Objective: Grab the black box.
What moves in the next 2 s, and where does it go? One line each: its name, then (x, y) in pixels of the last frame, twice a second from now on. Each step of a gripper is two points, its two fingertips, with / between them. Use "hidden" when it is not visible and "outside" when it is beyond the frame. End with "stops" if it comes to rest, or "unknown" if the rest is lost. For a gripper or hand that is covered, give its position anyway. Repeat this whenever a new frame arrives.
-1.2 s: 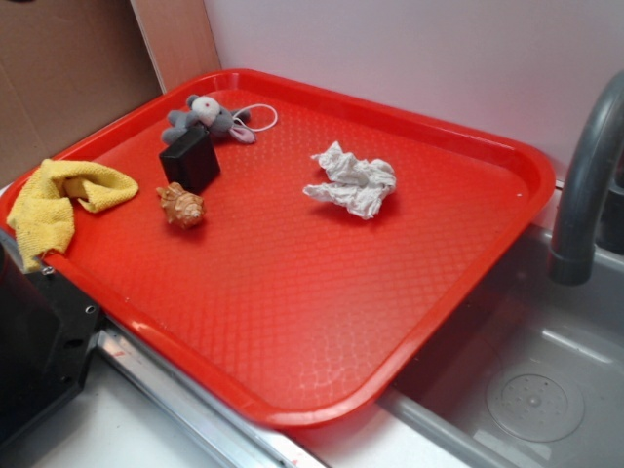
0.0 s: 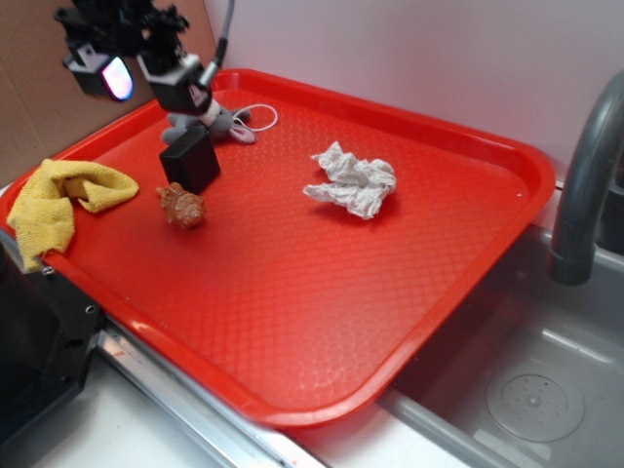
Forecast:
black box: (190, 161) (190, 161) (187, 161) (172, 124) (159, 88)
robot's right gripper: (132, 100)/(195, 108) (150, 147)/(203, 154) (159, 173)/(201, 180) (162, 152)/(187, 164) (157, 42)/(177, 55)

